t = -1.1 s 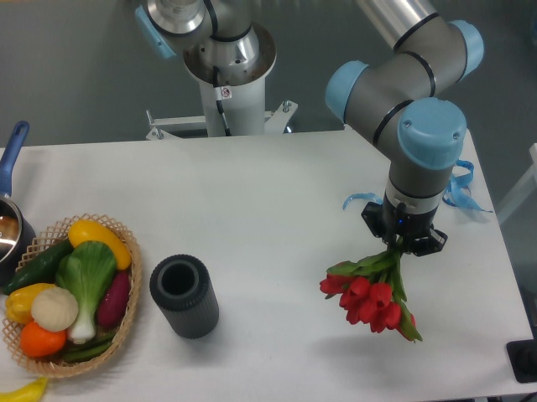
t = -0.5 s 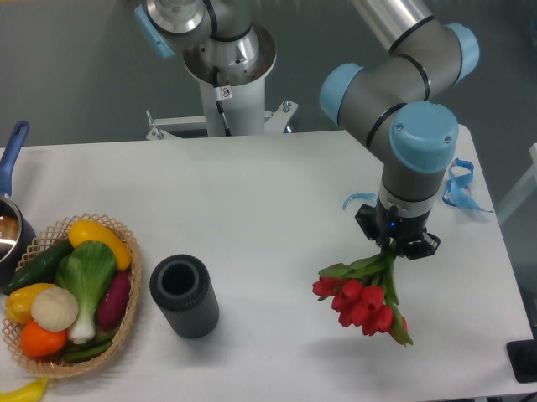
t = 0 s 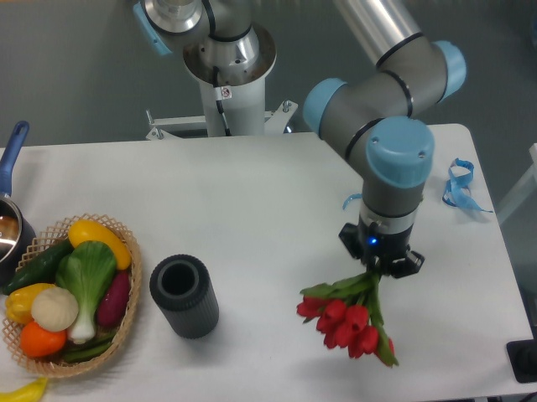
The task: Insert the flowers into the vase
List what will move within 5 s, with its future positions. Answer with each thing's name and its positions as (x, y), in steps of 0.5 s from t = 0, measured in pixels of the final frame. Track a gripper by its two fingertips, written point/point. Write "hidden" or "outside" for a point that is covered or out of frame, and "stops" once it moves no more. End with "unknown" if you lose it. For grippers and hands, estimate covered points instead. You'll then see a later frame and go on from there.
red tulip bouquet: (352, 314) (306, 341) (253, 339) (211, 321) (181, 279) (153, 231) (136, 209) (131, 209) (134, 222) (142, 238) (147, 246)
gripper: (373, 273)/(373, 273) (331, 314)/(331, 314) (274, 329)/(274, 329) (232, 326)/(232, 326) (201, 301)/(201, 301) (159, 262)/(159, 262) (143, 241)/(142, 240) (141, 246)/(140, 244) (147, 256)/(144, 251) (155, 271)/(151, 264) (162, 280)/(156, 269)

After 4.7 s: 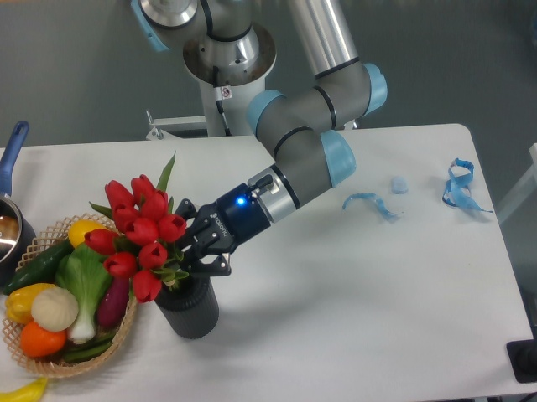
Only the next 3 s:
red tulip bouquet: (143, 242) (149, 248) (149, 259) (153, 263) stops
gripper: (156, 273)/(151, 265) (163, 281)/(156, 268) (184, 282)/(168, 255) (208, 285)/(180, 242) (254, 270)/(219, 231) (370, 240)/(320, 212) (446, 236)/(395, 218)

